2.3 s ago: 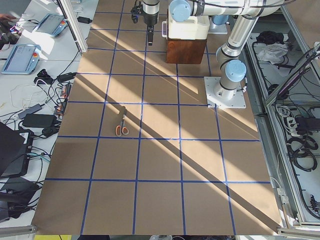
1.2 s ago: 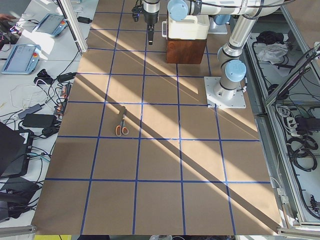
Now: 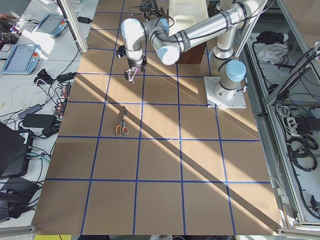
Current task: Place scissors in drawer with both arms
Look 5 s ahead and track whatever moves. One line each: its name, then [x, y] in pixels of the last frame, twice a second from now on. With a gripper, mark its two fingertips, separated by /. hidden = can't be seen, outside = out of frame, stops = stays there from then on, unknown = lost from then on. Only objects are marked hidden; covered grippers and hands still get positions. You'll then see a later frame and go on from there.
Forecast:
orange-handled scissors: [122, 125] [122, 125] [122, 125] [122, 125] [122, 125] [122, 125] [122, 125] [122, 122] [121, 118] [121, 113] [123, 98]
wooden drawer with white handle: [179, 33] [179, 33] [179, 33] [179, 33] [179, 33] [179, 33] [179, 33] [174, 33] [166, 33] [159, 33] [157, 33]
robot's left gripper: [132, 83]/[142, 73] [126, 101]/[140, 94] [120, 112]/[135, 109] [117, 120]/[132, 118] [116, 122]/[130, 120] [116, 122]/[129, 121] [117, 123]/[129, 122] [118, 124]/[126, 123] [119, 122]/[124, 122] [118, 112]/[124, 112] [120, 92]/[126, 92]
robot's right gripper: [161, 25]/[151, 26] [162, 26]/[151, 30] [160, 27]/[150, 31] [163, 27]/[153, 32] [165, 29]/[155, 34] [165, 30]/[156, 35] [165, 31]/[157, 35] [160, 33]/[155, 36] [152, 33]/[147, 36] [146, 33]/[141, 35] [142, 34]/[137, 35]

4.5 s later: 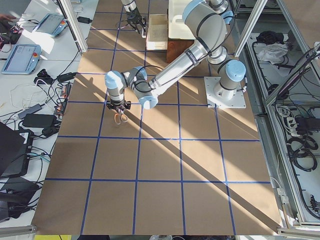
orange-handled scissors: [121, 113] [123, 99] [126, 84] [128, 74] [133, 61] [139, 48] [145, 40] [151, 32] [153, 33] [154, 35] [154, 36]
robot's left gripper: [118, 112]/[124, 112] [120, 93]/[125, 93] [123, 81]/[129, 81] [126, 72]/[132, 71] [130, 62]/[135, 61] [136, 49]/[141, 49] [143, 38]/[148, 38] [150, 32]/[154, 32] [152, 33]/[157, 34] [153, 34]/[158, 35] [147, 29]/[159, 30]
robot's right gripper: [146, 33]/[141, 35] [142, 34]/[137, 35] [141, 34]/[136, 35] [139, 33]/[134, 35] [141, 24]/[131, 25] [150, 10]/[139, 9] [161, 2]/outside outside outside outside outside

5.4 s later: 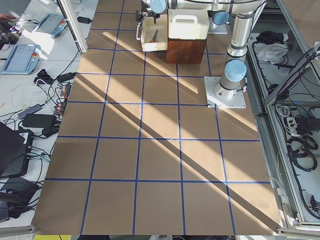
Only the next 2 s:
robot's left gripper: [142, 27]/[154, 24] [137, 33]/[144, 25] [138, 42]/[141, 32] [144, 44]/[146, 34] [146, 43]/[147, 33]

